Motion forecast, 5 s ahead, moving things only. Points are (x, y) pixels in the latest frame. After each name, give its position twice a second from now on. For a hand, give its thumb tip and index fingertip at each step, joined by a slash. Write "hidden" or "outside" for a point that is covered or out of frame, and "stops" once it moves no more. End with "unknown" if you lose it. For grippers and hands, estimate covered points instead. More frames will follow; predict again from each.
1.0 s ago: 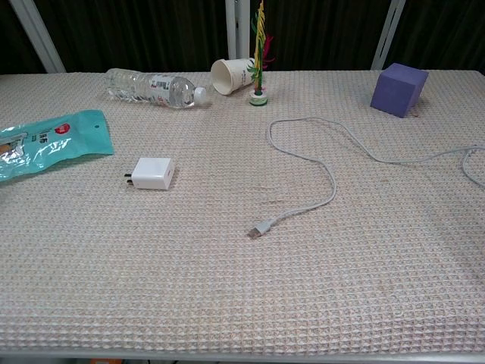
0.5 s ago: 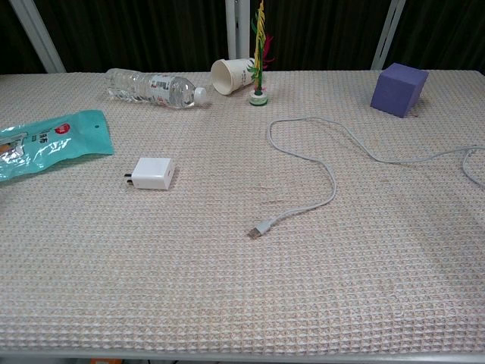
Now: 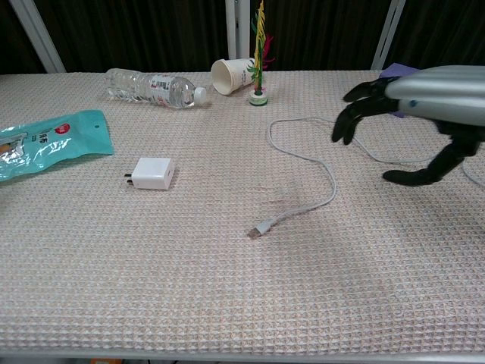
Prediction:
white USB cable: (352, 162) (352, 162) (352, 162) (352, 162) (352, 162) (352, 162) (356, 154) (368, 140) (383, 128) stops
left robot hand: outside outside outside outside outside outside outside (33, 144)/(80, 80) (115, 183)/(139, 144) (134, 186)/(150, 156) (149, 182)/(157, 157)
right robot hand: (384, 175)/(335, 140) (293, 213)/(264, 201) (275, 224)/(251, 214) (270, 231)/(249, 218) (268, 231)/(253, 223) (268, 228)/(256, 224) (282, 195)/(270, 188) (327, 126)/(316, 115) (366, 84)/(356, 73) (369, 89)/(359, 77) (371, 92)/(362, 80)

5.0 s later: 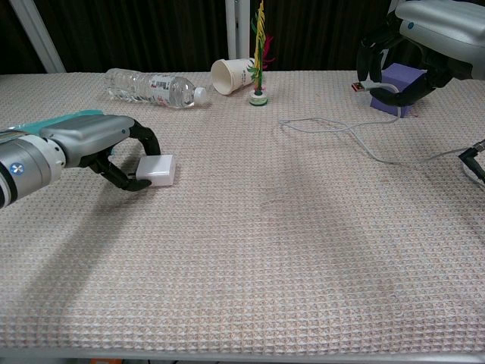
white USB charger: (155, 171) (158, 165) (160, 144) (163, 122) (172, 110) (181, 104) (185, 102) (186, 103) (178, 112) (160, 140) (149, 164)
white USB cable: (385, 131) (385, 131) (372, 135) (352, 138) (340, 137) (336, 136) (335, 136) (334, 137) (333, 139) (328, 145) (324, 151)
left robot hand: (149, 182)/(157, 157) (149, 177)/(159, 150) (152, 156)/(158, 131) (157, 134)/(158, 108) (165, 122)/(165, 94) (173, 116)/(173, 87) (178, 113)/(176, 85) (182, 114)/(178, 86) (175, 124)/(171, 95) (150, 151)/(151, 120) (129, 174)/(137, 140)
right robot hand: (371, 92)/(362, 80) (372, 90)/(364, 77) (330, 99)/(321, 88) (265, 111)/(258, 101) (229, 112)/(224, 102) (217, 110)/(212, 100) (212, 110)/(208, 99) (210, 110)/(206, 99) (230, 117)/(224, 86) (288, 115)/(277, 52) (333, 100)/(317, 33)

